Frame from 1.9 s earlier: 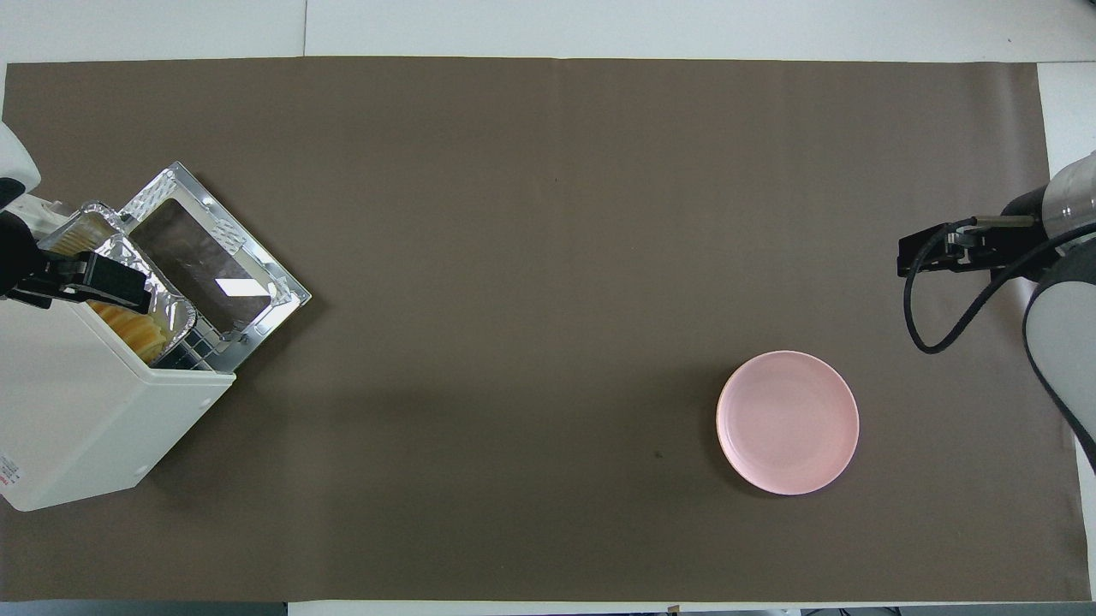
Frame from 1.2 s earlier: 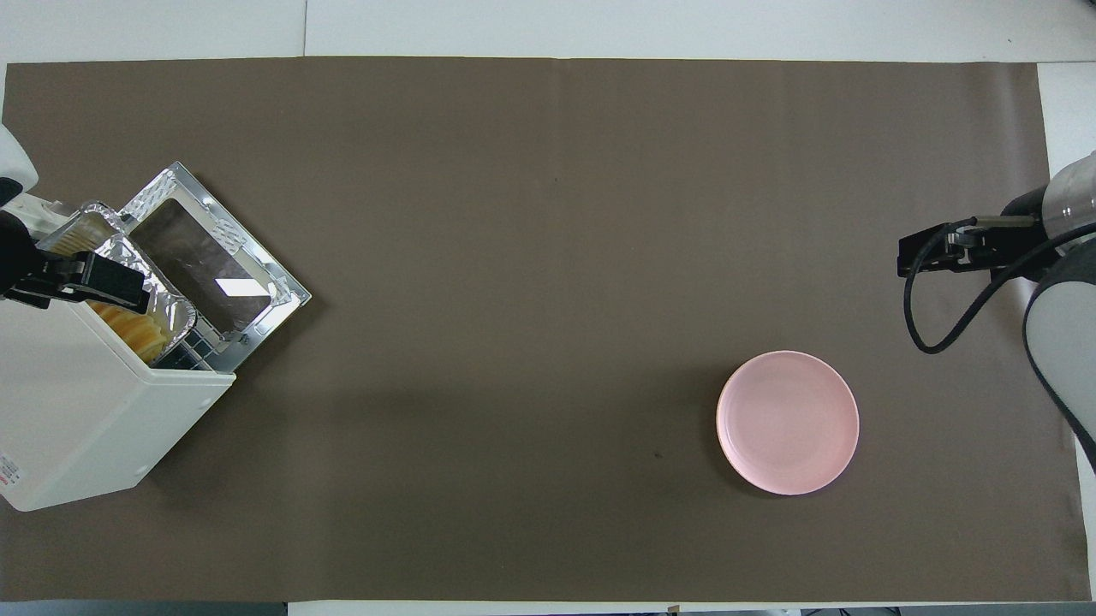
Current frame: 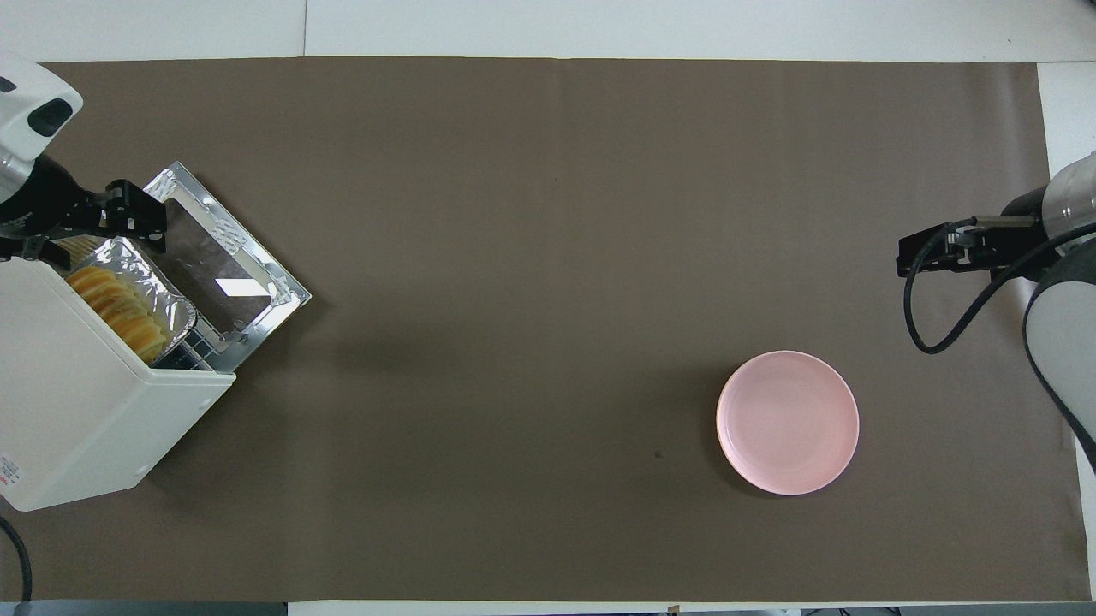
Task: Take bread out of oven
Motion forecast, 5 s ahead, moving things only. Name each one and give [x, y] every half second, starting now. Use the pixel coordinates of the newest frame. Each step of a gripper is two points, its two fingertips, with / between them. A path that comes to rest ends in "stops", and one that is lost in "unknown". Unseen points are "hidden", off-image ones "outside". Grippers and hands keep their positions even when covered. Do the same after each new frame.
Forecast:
foil tray: [118, 287] [118, 287] [118, 287] [118, 287] [120, 287] [124, 286] [123, 281] [229, 261] [355, 280] [416, 298] [442, 303]
yellow ridged bread: [118, 313] [118, 313] [118, 313] [118, 313] [119, 313] [123, 312] [120, 304] [229, 275] [351, 289] [414, 306] [439, 312]
robot's left gripper: [150, 248]/[59, 263] [173, 212]/[89, 236] [187, 213]/[113, 240] [194, 226]/[125, 255] [204, 238]/[142, 267] [170, 252]/[144, 265] [159, 240]/[158, 241] [259, 210]/[258, 211] [398, 227]/[397, 228] [453, 241]/[452, 241] [487, 245]/[485, 246]

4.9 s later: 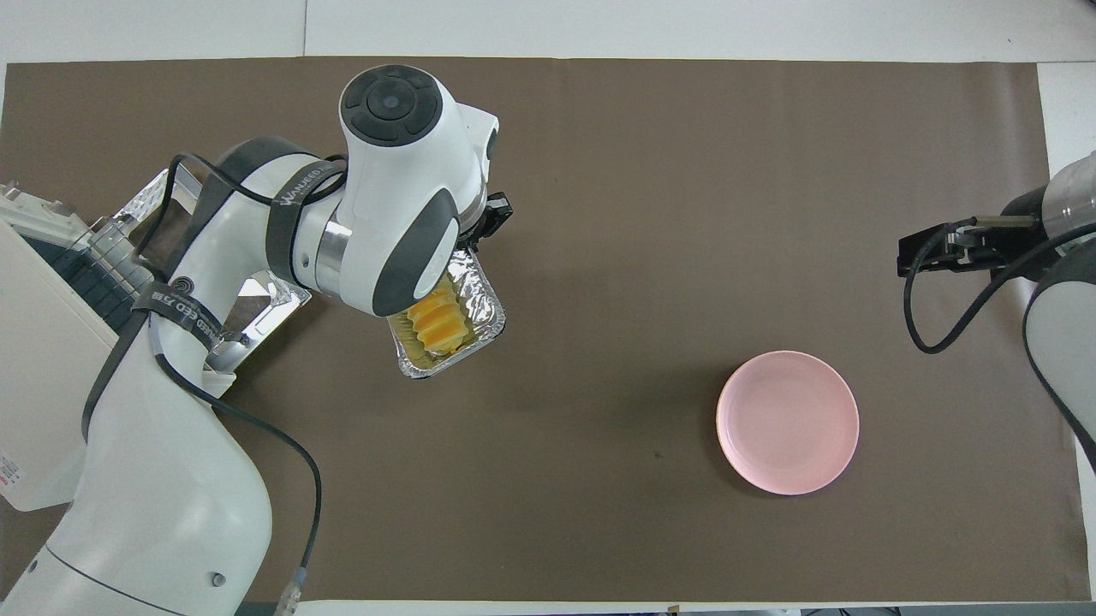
foil tray: [431, 299] [481, 315] [529, 332] [539, 336] stops
yellow ridged bread: [430, 308] [473, 326] [516, 344] [524, 348] [533, 349] stops
robot's left gripper: [469, 241]/[468, 242] [547, 274]/[546, 274] [578, 317]/[577, 316] [586, 325]/[585, 325] [598, 315]/[566, 312] [523, 220]/[450, 224] [279, 188]/[188, 184] [168, 281]/[73, 279] [136, 289]/[43, 286] [152, 296]/[59, 290] [151, 288]/[58, 283]
robot's right gripper: [993, 271]/[906, 267] [993, 271]/[906, 267] [993, 271]/[906, 267] [993, 271]/[906, 267] [993, 271]/[906, 267] [993, 271]/[906, 267] [993, 271]/[905, 267] [988, 274]/[900, 272] [851, 252]/[774, 258] [700, 273]/[630, 273] [661, 316]/[596, 315]

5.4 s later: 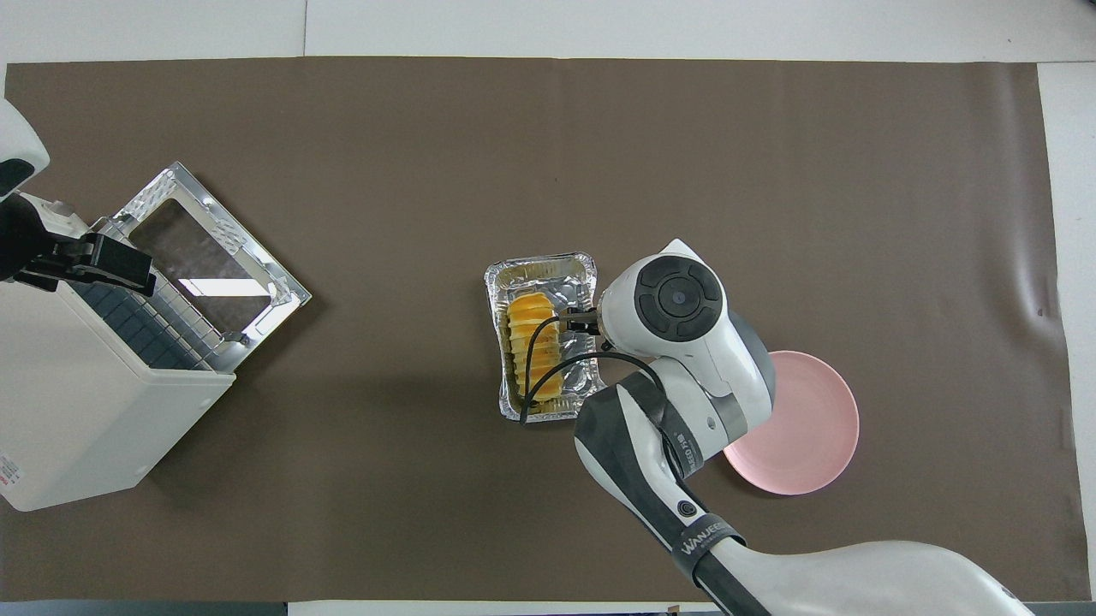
foil tray: [546, 337] [546, 337] [566, 325] [646, 282] [771, 247] [797, 249] [791, 260] stops
yellow ridged bread: [534, 347] [534, 347] [552, 334] [631, 293] [748, 260] [773, 261] [768, 272] stops
robot's right gripper: [645, 325]/[584, 324] [619, 336]/[582, 334] [601, 336]/[600, 336] [684, 282]/[683, 282] [824, 254]/[823, 254] [836, 262]/[834, 261] [829, 271]/[824, 270] [876, 251]/[825, 248] [849, 246]/[787, 246] [816, 262]/[757, 264] [792, 276]/[766, 277]

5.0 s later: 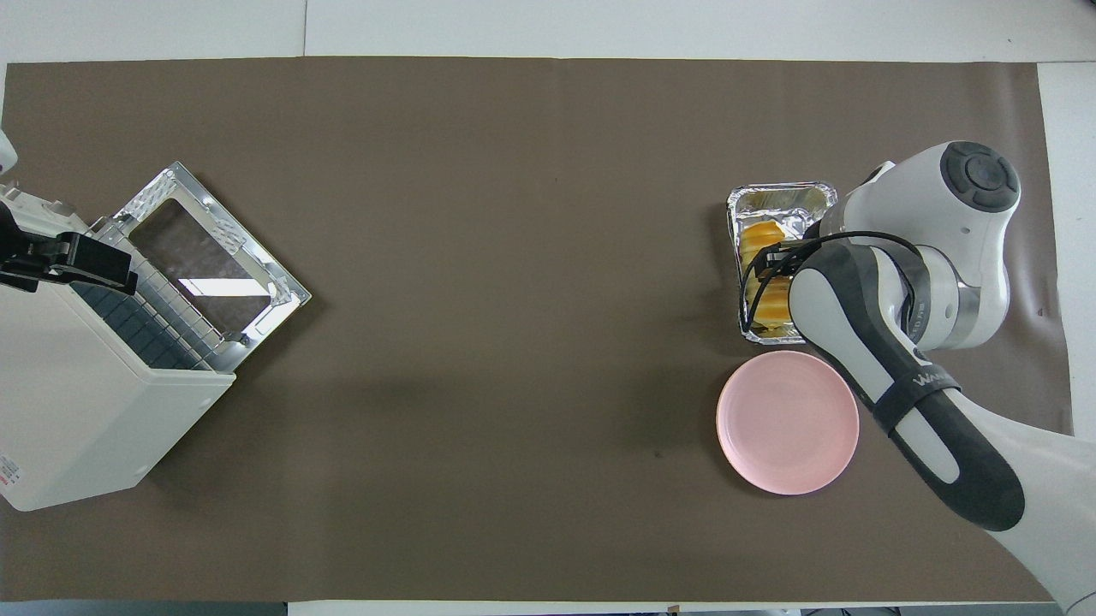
yellow ridged bread: [765, 275] [765, 275] [765, 275] [765, 275] [765, 275] [772, 272] [791, 261] [808, 289] [808, 376] [771, 427] [771, 421]
robot's right gripper: [794, 276]/[764, 277] [778, 277]/[778, 278] [787, 277]/[770, 278] [805, 276]/[749, 279] [795, 281]/[750, 283] [777, 283]/[769, 283] [799, 266]/[794, 266] [829, 290]/[824, 290] [816, 400]/[811, 399] [775, 437]/[770, 437] [774, 432]/[769, 432]

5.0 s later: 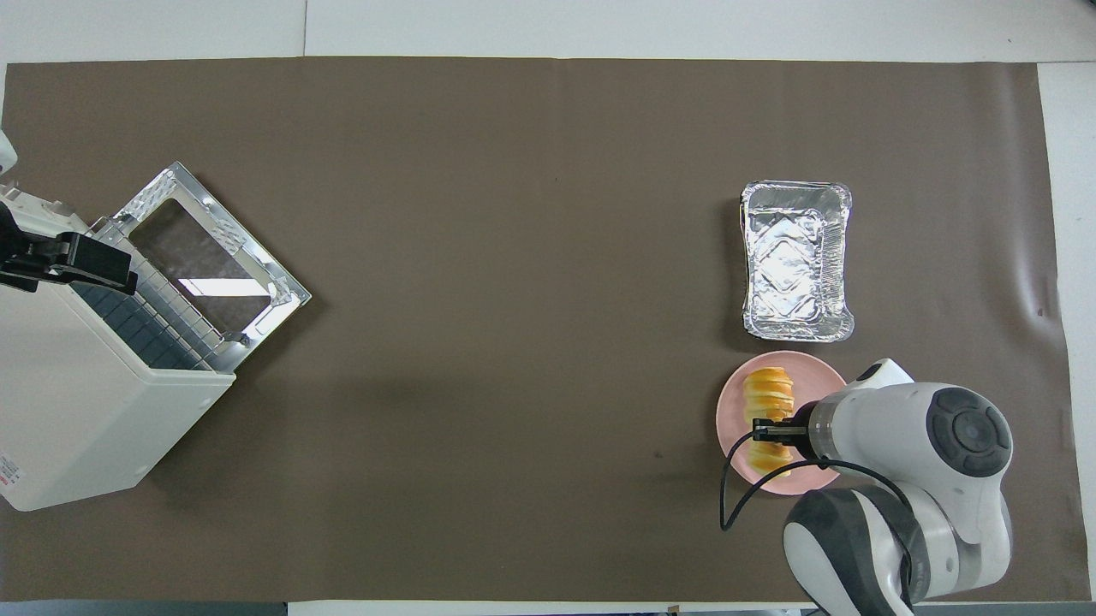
robot's right gripper: [775, 432]/[770, 432] [798, 428]/[794, 427] [782, 432]/[777, 431] [799, 426]/[757, 426] [871, 375]/[802, 373] [947, 298]/[867, 301] [983, 231]/[898, 236] [1013, 237]/[925, 239] [1045, 275]/[952, 276] [1057, 274]/[962, 275] [1058, 274]/[963, 275]

